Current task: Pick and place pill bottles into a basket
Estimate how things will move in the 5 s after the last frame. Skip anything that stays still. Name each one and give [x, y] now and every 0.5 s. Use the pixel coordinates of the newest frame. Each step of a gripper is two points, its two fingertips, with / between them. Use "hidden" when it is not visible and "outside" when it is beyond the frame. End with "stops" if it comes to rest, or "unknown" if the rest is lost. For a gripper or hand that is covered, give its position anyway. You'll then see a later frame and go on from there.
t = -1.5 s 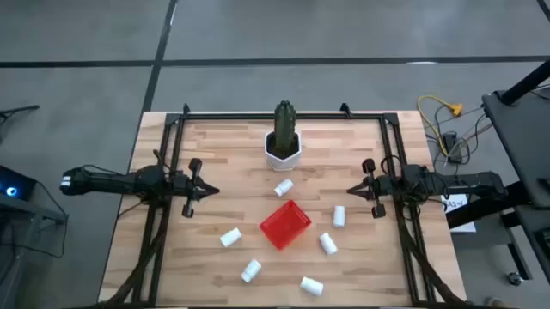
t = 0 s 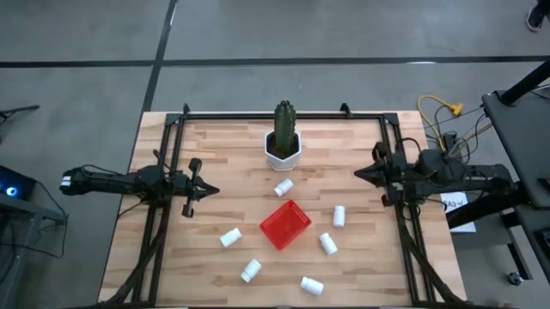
robot's right gripper: [352, 174]/[352, 174] [333, 178]/[333, 178] [332, 193]/[332, 193] [326, 213]/[326, 213] [327, 230]/[327, 230] [328, 227]/[328, 227] [336, 224]/[340, 224] [333, 226]/[340, 225] [333, 228]/[343, 227] [336, 229]/[353, 228] [336, 230]/[357, 228]

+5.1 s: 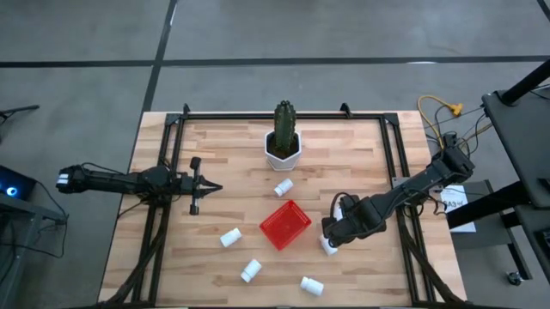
robot's right gripper: [336, 231]/[357, 229] [335, 232]/[356, 230] [333, 225]/[354, 225] [331, 220]/[351, 220] [332, 216]/[352, 217] [328, 217]/[347, 220] [330, 220]/[347, 222] [330, 223]/[348, 224] [330, 222]/[347, 224] [333, 223]/[343, 224] [333, 224]/[341, 224]

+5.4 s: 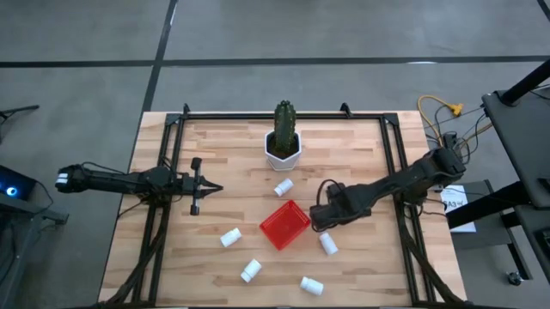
white pill bottle: hidden [310, 191] [290, 205] [277, 217] [274, 220] stops
robot's left gripper: [224, 190]/[224, 190] [223, 195]/[223, 195] [222, 196]/[222, 196] [220, 191]/[220, 191] [239, 203]/[239, 203] [245, 215]/[245, 215] [257, 212]/[252, 217] [268, 213]/[259, 218] [272, 216]/[263, 220] [276, 220]/[268, 224] [276, 219]/[268, 223]
robot's right gripper: [329, 214]/[337, 213] [311, 201]/[317, 196] [292, 217]/[295, 209] [282, 226]/[284, 217] [279, 228]/[281, 220] stops

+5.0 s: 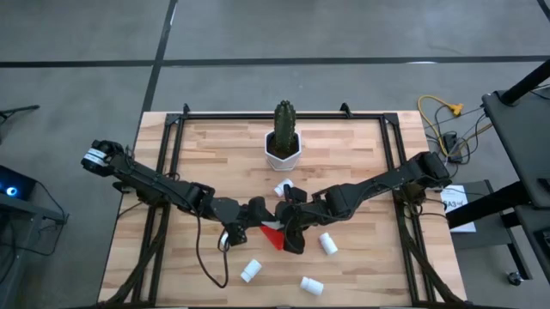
white pill bottle: [273, 222] [272, 224] [272, 224] [271, 224] [271, 224] [270, 223] [268, 222] [267, 221] [267, 219] stops
robot's left gripper: [276, 219]/[268, 223] [276, 219]/[267, 223] [275, 219]/[268, 223] [274, 219]/[269, 222] [274, 219]/[269, 222] [272, 218]/[267, 221] [270, 215]/[265, 220] stops
robot's right gripper: [278, 230]/[279, 221] [275, 231]/[276, 222] [275, 232]/[276, 222] [275, 231]/[276, 222] [275, 233]/[276, 221] [275, 235]/[277, 219] [294, 221]/[297, 205] [306, 213]/[309, 201] [323, 198]/[325, 195] [338, 188]/[338, 187] [341, 189]/[341, 189]

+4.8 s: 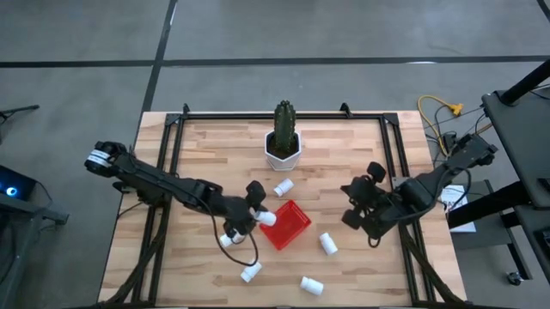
robot's left gripper: [267, 211]/[261, 218] [274, 216]/[267, 223] [275, 220]/[266, 225] [276, 215]/[268, 221] [276, 218]/[268, 223] [277, 221]/[269, 226] [276, 222]/[268, 226] stops

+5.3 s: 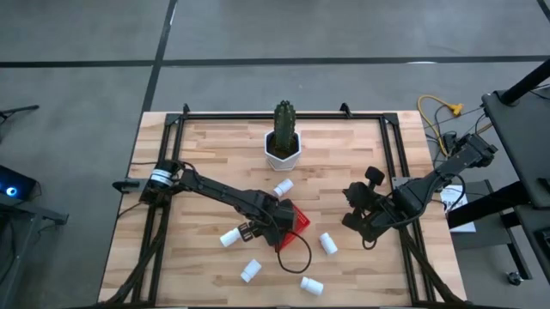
robot's left gripper: [276, 224]/[266, 229] [274, 223]/[264, 228] [276, 221]/[266, 227] [269, 220]/[259, 226] [277, 222]/[267, 230] [270, 218]/[260, 228] [255, 214]/[247, 225] [240, 205]/[235, 218] [233, 198]/[230, 211] [224, 194]/[221, 207] [224, 195]/[220, 208]
robot's right gripper: [343, 191]/[343, 191] [343, 191]/[343, 191] [343, 191]/[343, 191] [343, 191]/[343, 191] [343, 190]/[343, 190] [341, 191]/[341, 191] [332, 196]/[332, 196] [332, 188]/[332, 188] [330, 189]/[330, 189] [330, 190]/[330, 190] [337, 203]/[337, 203]

